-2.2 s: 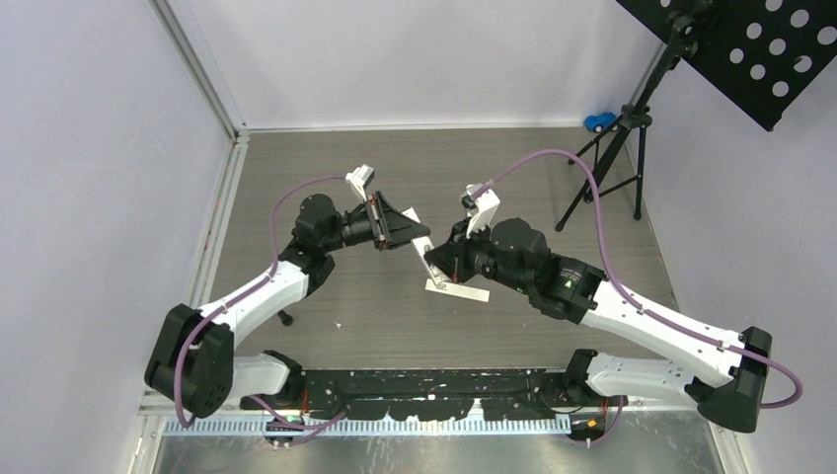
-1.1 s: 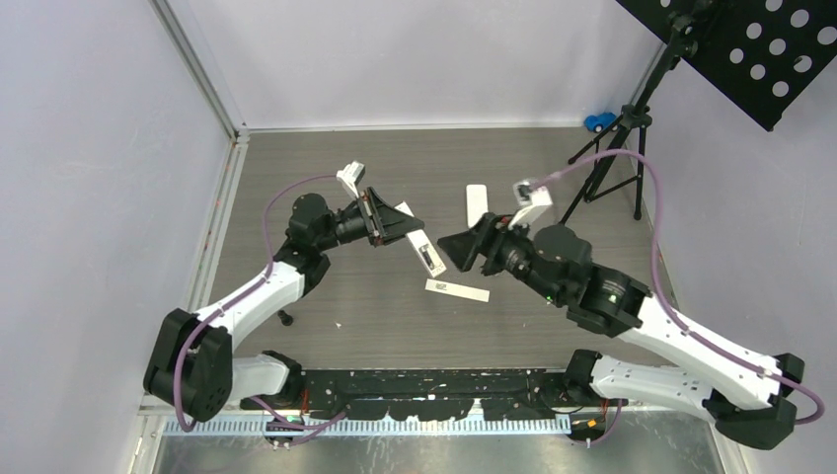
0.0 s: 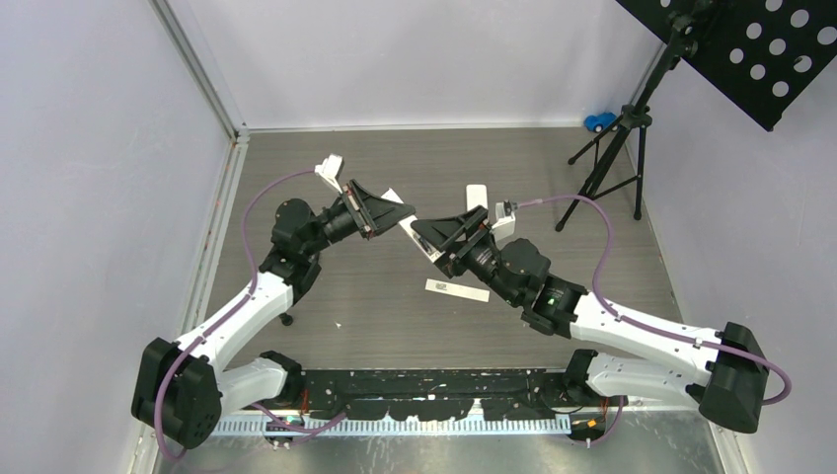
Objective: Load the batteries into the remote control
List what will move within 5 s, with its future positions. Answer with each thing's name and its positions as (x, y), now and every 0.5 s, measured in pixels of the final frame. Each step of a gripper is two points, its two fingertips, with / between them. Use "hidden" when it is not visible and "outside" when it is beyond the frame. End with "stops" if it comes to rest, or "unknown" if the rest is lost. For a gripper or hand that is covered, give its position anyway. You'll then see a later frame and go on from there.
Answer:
white remote control: (413, 224) (412, 224) (413, 225) (404, 233) (397, 241) (395, 246) stops
small dark battery: (422, 241) hidden hidden (408, 253) (404, 259) (402, 264) (400, 268) stops
robot's left gripper: (411, 209)/(412, 207) (411, 209)/(412, 207) (411, 209)/(412, 206) (404, 215)/(406, 213) (391, 232)/(395, 231) stops
robot's right gripper: (413, 223)/(419, 242) (411, 231)/(416, 242) (410, 226)/(416, 242) (448, 229)/(462, 241) (496, 248)/(516, 260) (475, 261)/(492, 272) (483, 264)/(496, 274) (486, 255)/(500, 267) (491, 259)/(507, 269) (488, 255)/(508, 259) (483, 264)/(499, 265)

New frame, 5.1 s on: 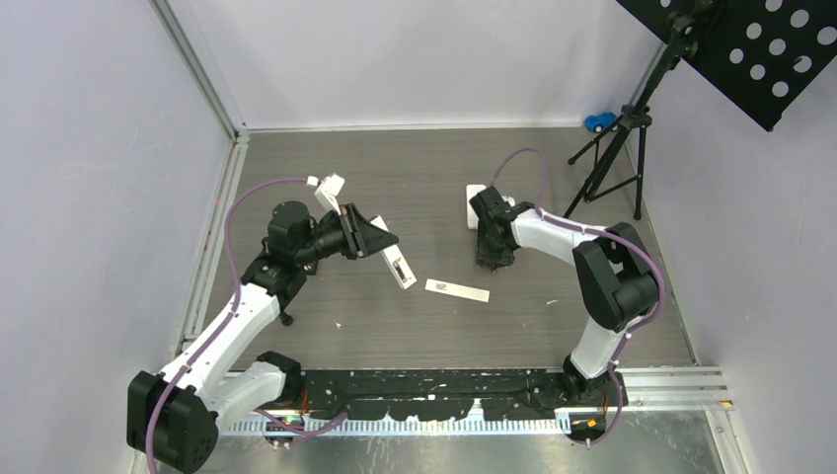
small dark battery: (490, 264) hidden hidden hidden hidden hidden hidden hidden (486, 247) (450, 244) (436, 272)
robot's left gripper: (391, 237)/(396, 237) (390, 239)/(394, 239) (386, 242)/(391, 242) (388, 244)/(392, 245) (390, 243)/(395, 243) (391, 239)/(396, 238) (391, 239)/(396, 238) (390, 242)/(395, 242) (391, 238)/(395, 238) (396, 235)/(399, 234) (408, 246)/(410, 244)
robot's right gripper: (485, 263)/(498, 264) (505, 260)/(506, 260) (513, 261)/(514, 263) (510, 247)/(518, 265) (491, 246)/(511, 240) (506, 273)/(519, 259) (505, 268)/(511, 262) (506, 268)/(508, 265) (487, 250)/(487, 250) (443, 239)/(444, 239) (436, 273)/(436, 273)

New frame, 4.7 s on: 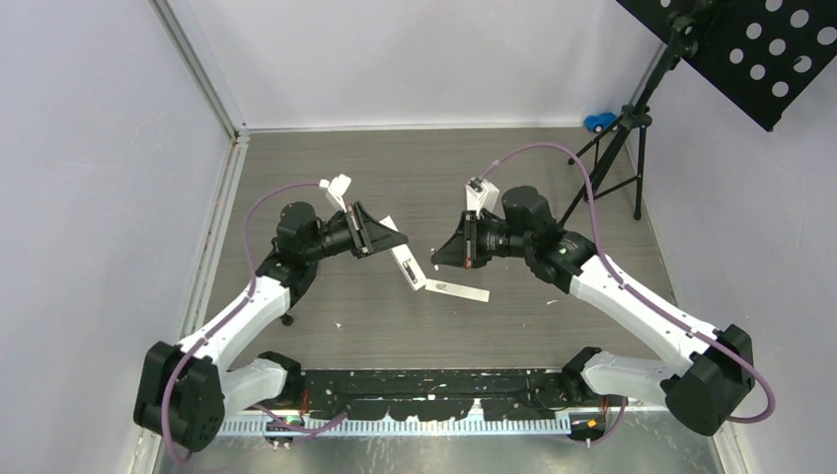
white remote control: (403, 253) (409, 264) (411, 273) (411, 277) (412, 277) (412, 274) (408, 256) (408, 249) stops
small dark battery: (434, 259) (435, 282) (423, 289) (420, 293) (421, 294) (421, 290) (421, 267) (420, 259) stops
small dark battery: (409, 272) (412, 282) (414, 291) (415, 295) (415, 295) (417, 292) (418, 270) (417, 261) stops
robot's left gripper: (403, 238)/(406, 237) (410, 252)/(412, 250) (414, 263)/(415, 261) (413, 264)/(415, 261) (412, 263)/(414, 260) (412, 261)/(413, 258) (408, 242)/(407, 237) (406, 236)/(404, 230) stops
robot's right gripper: (435, 258)/(435, 258) (443, 286)/(444, 286) (425, 295)/(427, 294) (421, 299)/(424, 297) (414, 297)/(427, 291) (428, 282)/(447, 278) (432, 270)/(442, 278) (430, 258)/(435, 267) (427, 257)/(430, 264) (426, 254)/(428, 260) (423, 253)/(425, 258)

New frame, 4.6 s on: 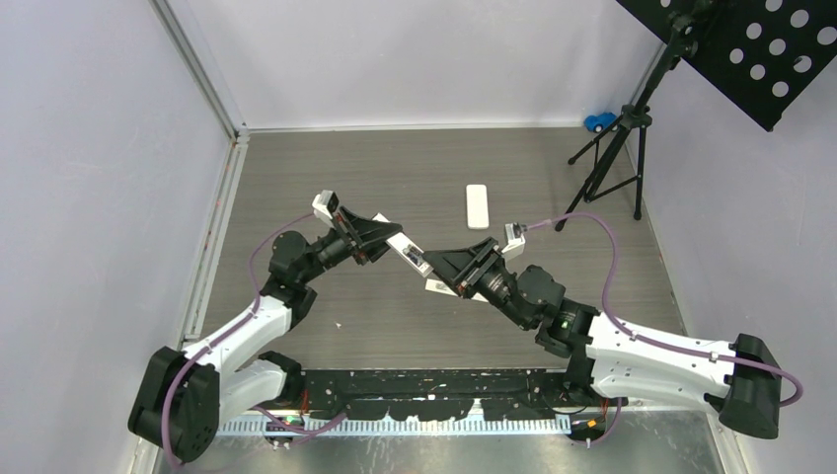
white remote control: (403, 245) (404, 250) (404, 255) (401, 263) (400, 262) (400, 262) (422, 260) (449, 257) (442, 257) stops
small dark battery: (416, 255) (416, 263) (415, 271) (412, 279) hidden hidden hidden hidden hidden (454, 262) (454, 262)
small dark battery: (413, 258) (413, 266) (411, 273) (408, 282) hidden hidden hidden hidden hidden (452, 264) (452, 264)
robot's left gripper: (403, 232)/(401, 226) (402, 233)/(401, 227) (405, 239)/(405, 237) (402, 247)/(404, 246) (400, 247)/(403, 246) (399, 248)/(402, 245) (377, 260)/(393, 245) (373, 275)/(392, 258) (383, 284)/(400, 268) (390, 292)/(407, 277) (399, 279)/(415, 270)
robot's right gripper: (424, 254)/(427, 260) (423, 254)/(426, 259) (432, 265)/(447, 270) (423, 276)/(446, 266) (398, 282)/(419, 261) (401, 279)/(411, 268) (420, 285)/(428, 273) (462, 270)/(470, 260) (447, 263)/(453, 253) (445, 267)/(455, 252) (463, 264)/(484, 259)

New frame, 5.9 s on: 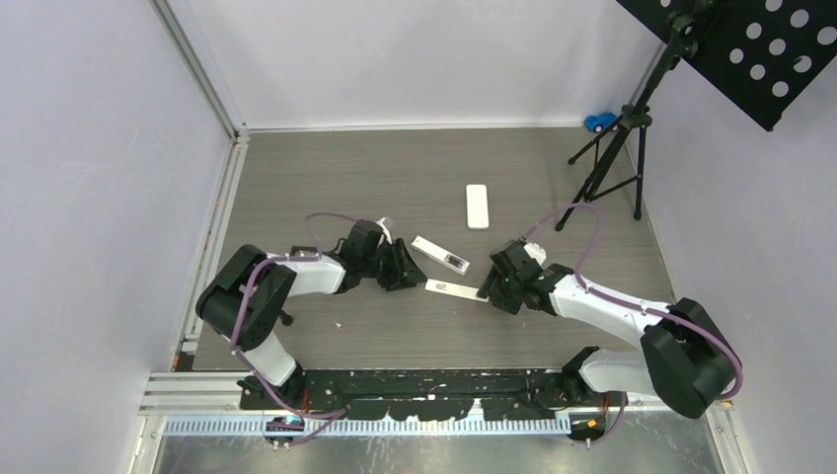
long white battery cover: (458, 289) (456, 289) (456, 289) (453, 280) (450, 268) (448, 253) (450, 244) (450, 245) (445, 242) (447, 242) (452, 252)
robot's left gripper: (415, 282)/(425, 277) (421, 281)/(430, 276) (426, 284)/(431, 281) (431, 275)/(433, 273) (436, 270)/(438, 269) (426, 246)/(427, 245) (419, 232)/(420, 232) (417, 231)/(417, 231) (417, 231)/(417, 231) (406, 220)/(416, 211) (386, 242)/(405, 237)
robot's right gripper: (480, 294)/(495, 303) (473, 287)/(490, 295) (473, 287)/(489, 295) (476, 288)/(491, 295) (473, 284)/(486, 291) (470, 267)/(493, 280) (482, 253)/(496, 263) (474, 261)/(478, 264) (471, 256)/(472, 257) (470, 250)/(470, 250) (460, 254)/(460, 255)

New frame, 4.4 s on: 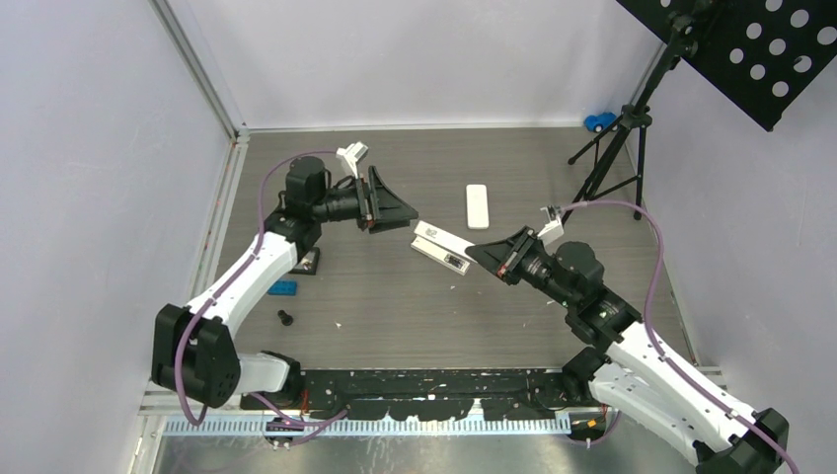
long white battery cover: (446, 241) (452, 253) (446, 251) (445, 250) (443, 251) (442, 254) stops
robot's left gripper: (409, 222)/(417, 213) (386, 239)/(405, 234) (393, 239)/(410, 235) (395, 240)/(410, 236) (397, 236)/(411, 233) (400, 238)/(413, 235) (408, 242)/(417, 241) (410, 242)/(417, 241) (415, 243)/(420, 242) stops
robot's right gripper: (469, 249)/(469, 250) (462, 255)/(462, 256) (453, 251)/(454, 252) (456, 250)/(457, 251) (453, 253)/(453, 253) (459, 259)/(460, 260) (460, 261)/(461, 261) (463, 261)/(463, 262) (465, 262)/(470, 266) (476, 273)/(490, 282) (474, 273)/(486, 281)

